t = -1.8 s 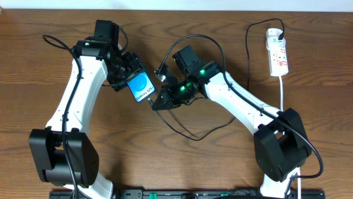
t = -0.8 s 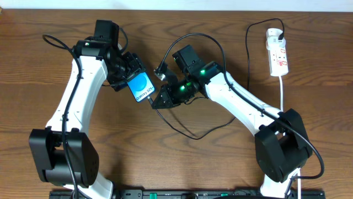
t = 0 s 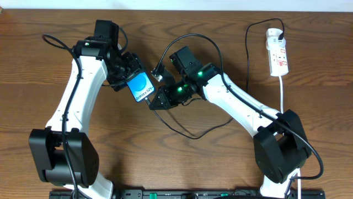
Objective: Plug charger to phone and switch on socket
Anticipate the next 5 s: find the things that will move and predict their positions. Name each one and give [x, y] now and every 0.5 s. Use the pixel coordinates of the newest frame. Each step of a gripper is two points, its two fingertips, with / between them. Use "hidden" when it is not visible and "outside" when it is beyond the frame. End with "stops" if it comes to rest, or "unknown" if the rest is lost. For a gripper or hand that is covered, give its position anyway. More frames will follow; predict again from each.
robot's right gripper: [151, 107]/[151, 107] [153, 106]/[153, 106] [153, 106]/[153, 106] [152, 106]/[152, 106] [153, 105]/[153, 105] [152, 106]/[152, 106] [151, 105]/[151, 105] [150, 104]/[150, 104] [149, 103]/[149, 103] [149, 102]/[149, 102] [149, 101]/[155, 100]

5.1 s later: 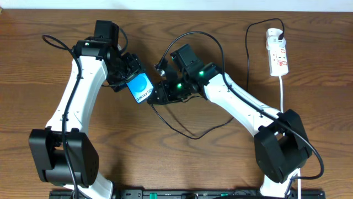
blue-screen smartphone: [135, 80] [135, 81] [139, 82] [144, 83] [149, 84] [153, 84] [156, 82] [155, 81] stops
robot's left gripper: [128, 83]/[144, 71] [127, 83]/[144, 72] [132, 82]/[150, 74] [134, 82]/[152, 74] [137, 78]/[156, 75] [145, 82]/[163, 81] [146, 81]/[164, 80] [146, 81]/[163, 79] stops
robot's right gripper: [150, 100]/[157, 99] [175, 80]/[184, 78] [184, 79]/[195, 77] [186, 78]/[197, 77] [189, 81]/[201, 79] [190, 81]/[202, 80] [189, 81]/[203, 79] [190, 82]/[203, 80] stops

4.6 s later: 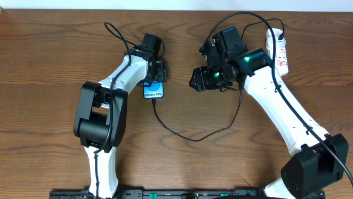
robot's left gripper: [144, 79]/[162, 78] [144, 79]/[161, 78] [141, 79]/[165, 77] [129, 70]/[154, 66] [80, 49]/[113, 39] stops
robot's right gripper: [191, 84]/[205, 82] [191, 84]/[205, 82] [191, 84]/[205, 82] [190, 81]/[204, 79] [231, 55]/[247, 56] [286, 47]/[301, 54] [293, 49]/[306, 56] [289, 50]/[303, 54] [286, 47]/[301, 51] stops

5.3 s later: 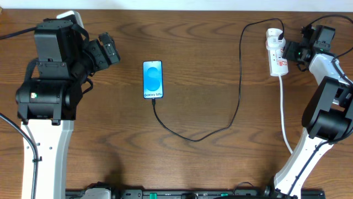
robot's right gripper: [284, 49]/[299, 53] [284, 49]/[298, 53] [283, 50]/[298, 53] [283, 50]/[298, 53] [277, 51]/[291, 54] [269, 52]/[284, 55] [286, 37]/[302, 38] [302, 59]/[309, 59] [289, 119]/[331, 122] [303, 109]/[348, 116] [266, 104]/[300, 106]

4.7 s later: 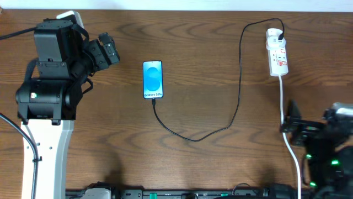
robot's left gripper: [78, 49]/[112, 40] [78, 50]/[112, 40] [78, 50]/[112, 40] [78, 50]/[112, 40] [78, 50]/[112, 41] [80, 72]/[112, 66] [95, 106]/[124, 106] [96, 114]/[125, 115] stops
robot's right gripper: [290, 99]/[329, 104] [259, 110]/[290, 110] [257, 112]/[286, 113] stops

